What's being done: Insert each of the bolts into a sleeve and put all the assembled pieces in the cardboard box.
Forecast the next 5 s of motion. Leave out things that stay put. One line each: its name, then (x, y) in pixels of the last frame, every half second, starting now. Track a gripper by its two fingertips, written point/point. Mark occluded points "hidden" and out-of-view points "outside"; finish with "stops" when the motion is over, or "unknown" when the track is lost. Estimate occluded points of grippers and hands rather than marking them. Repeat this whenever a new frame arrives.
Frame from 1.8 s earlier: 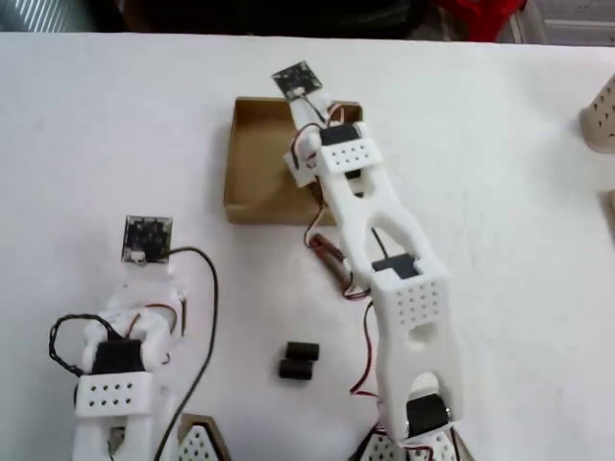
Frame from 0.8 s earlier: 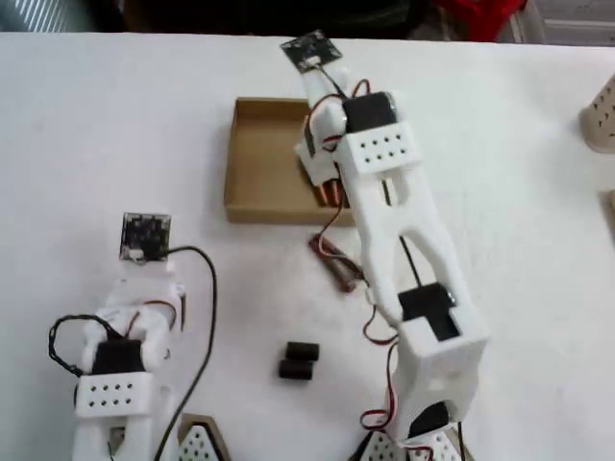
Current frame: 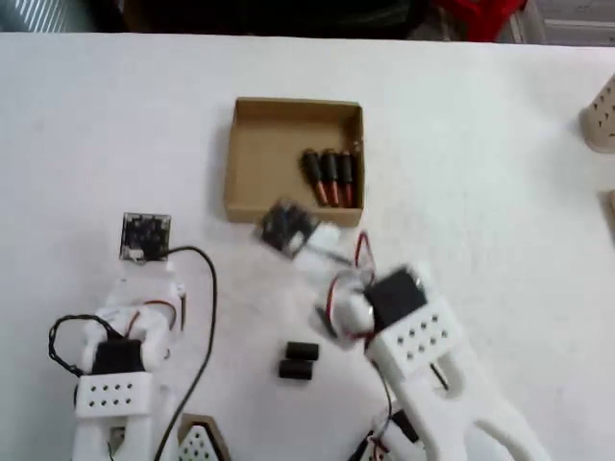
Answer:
black sleeve: (303, 352) hidden hidden hidden hidden hidden hidden hidden hidden hidden (450, 202)
black sleeve: (296, 370) hidden hidden hidden hidden (295, 382) stops
left gripper: (152, 301)/(163, 301) (152, 301)/(163, 301) (152, 301)/(163, 301) (152, 301)/(163, 301) (152, 301)/(163, 301) (152, 301)/(163, 301) (152, 301)/(163, 301) (152, 301)/(163, 301) (181, 289)/(192, 289) (229, 268)/(239, 270) (278, 248)/(287, 252)
right gripper: (327, 307)/(345, 292) (319, 330)/(333, 307) (312, 353)/(321, 323) (306, 366)/(312, 332) (300, 362)/(305, 336) (306, 345)/(311, 328) (323, 307)/(333, 294) (340, 270)/(355, 260) (365, 243)/(383, 238) (396, 225)/(415, 223) (426, 206)/(447, 208)

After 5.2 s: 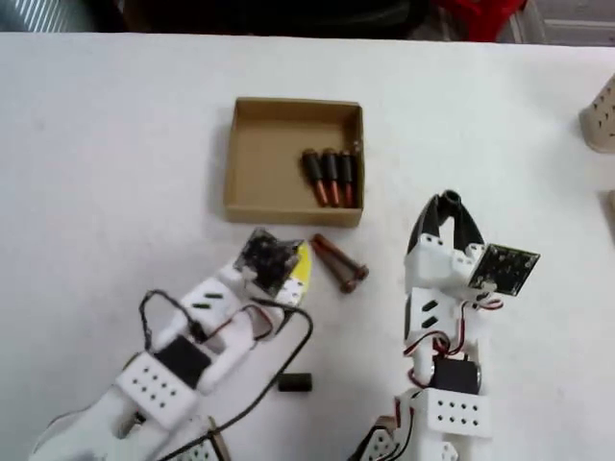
black sleeve: (450, 202) (462, 203) (474, 205) (493, 210) (532, 225) (532, 225) (532, 225) (528, 225) (525, 226) stops
rusty bolt: (332, 266) hidden hidden hidden hidden hidden hidden hidden hidden hidden (320, 261)
left gripper: (297, 240)/(306, 244) (309, 250)/(314, 258) (320, 259)/(323, 272) (328, 265)/(328, 282) (325, 259)/(325, 278) (331, 258)/(331, 277) (331, 253)/(332, 272) (326, 251)/(328, 270) (323, 249)/(326, 268) (331, 247)/(331, 268) (320, 248)/(320, 271)
right gripper: (438, 199)/(460, 202) (450, 200)/(472, 204) (462, 201)/(484, 206) (482, 205)/(503, 213) (521, 217)/(541, 230) (521, 217)/(541, 230) (520, 217)/(540, 230) (516, 218)/(537, 230) (513, 218)/(534, 230) stops

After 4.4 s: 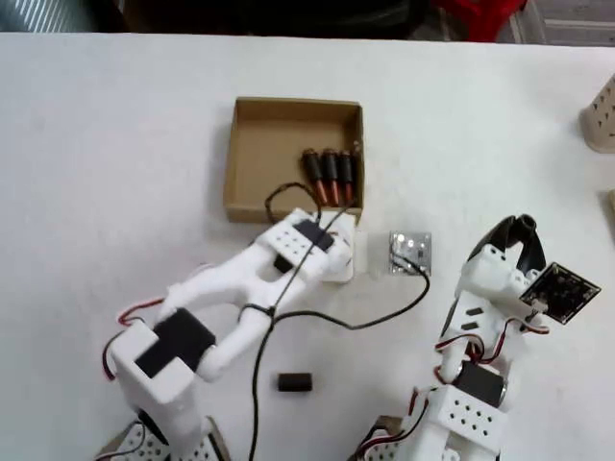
black sleeve: (525, 226) (521, 224) (521, 224) (521, 224) (518, 224) (515, 224) (515, 224) (514, 224) (510, 226) (446, 231) (372, 232)
left gripper: (332, 248)/(332, 268) (325, 244)/(325, 267) (319, 253)/(318, 273) (321, 250)/(320, 278) (326, 252)/(323, 276) (332, 256)/(326, 271) (332, 249)/(327, 270) (332, 241)/(329, 269) (286, 240)/(290, 255) (209, 239)/(217, 246) (169, 240)/(180, 242)
right gripper: (513, 218)/(534, 230) (509, 217)/(530, 229) (509, 217)/(530, 229) (509, 217)/(530, 229) (506, 217)/(527, 228) (503, 217)/(525, 228) (502, 217)/(524, 228) (502, 217)/(524, 228) (498, 219)/(520, 230) (433, 227)/(455, 233) (361, 233)/(382, 231)

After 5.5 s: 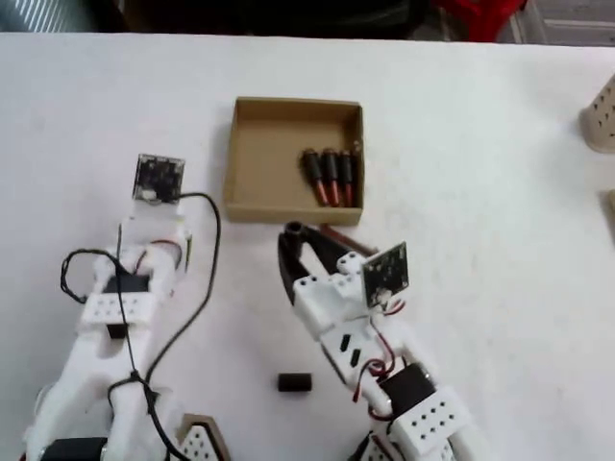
black sleeve: (293, 232) (285, 218) (271, 223) (257, 236) (247, 249) stops
rusty bolt: hidden hidden hidden hidden (163, 166) (194, 154) (209, 158) (221, 162) (227, 176) (231, 183) (228, 194)
left gripper: (156, 240)/(167, 242) (156, 240)/(167, 242) (156, 226)/(168, 227) (152, 192)/(165, 190) (158, 171)/(173, 165) (189, 160)/(205, 155) (204, 165)/(220, 159) (216, 168)/(232, 163) (223, 182)/(239, 176) (225, 188)/(242, 183) (222, 199)/(238, 194)
right gripper: (283, 236)/(303, 226) (274, 223)/(296, 213) (260, 226)/(280, 215) (248, 239)/(267, 227) (237, 252)/(256, 238) stops

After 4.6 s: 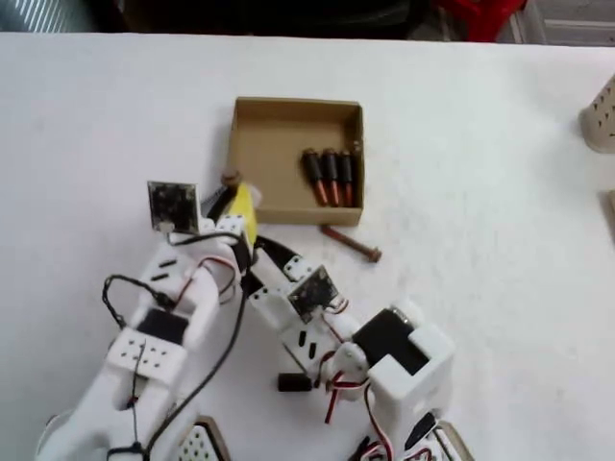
rusty bolt: (232, 183) (227, 197) (220, 197) (214, 193) (210, 190) (215, 194) (223, 200) (233, 215) (241, 233) (248, 249) (248, 250)
left gripper: (226, 189)/(242, 184) (221, 202)/(237, 196) (215, 202)/(231, 195) (209, 198)/(225, 190) (206, 196)/(221, 188) (210, 200)/(226, 193) (219, 206)/(235, 200) (228, 221)/(245, 215) (231, 233)/(271, 235) (229, 239)/(307, 255) (174, 195)/(245, 172)

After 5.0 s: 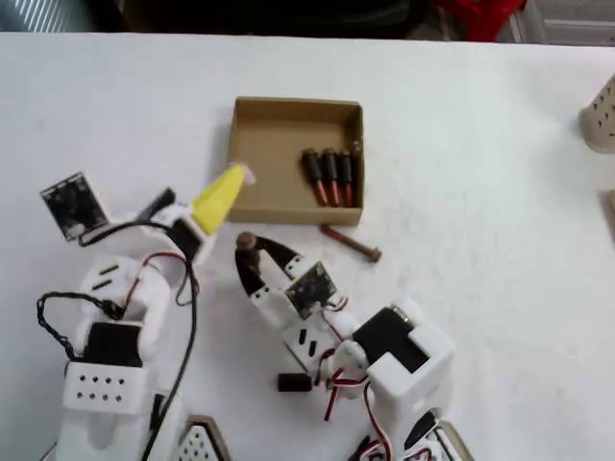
black sleeve: (248, 254) (249, 255) (267, 248) (296, 228) (302, 213) hidden hidden hidden hidden (303, 186) (303, 186)
rusty bolt: (248, 250) (250, 253) (267, 244) (296, 221) (295, 187) (285, 158) hidden hidden hidden (299, 177) (299, 177)
left gripper: (170, 192)/(241, 166) (144, 233)/(177, 221) (136, 260)/(149, 256) (146, 267)/(159, 267) stops
right gripper: (238, 254)/(258, 240) (240, 255)/(259, 242) (257, 248)/(277, 236) (286, 228)/(307, 218) (287, 195)/(306, 187) (285, 176)/(302, 167) (291, 189)/(311, 178) (305, 223)/(327, 211) (304, 308)/(318, 289) (297, 384)/(301, 357) (297, 387)/(301, 358)

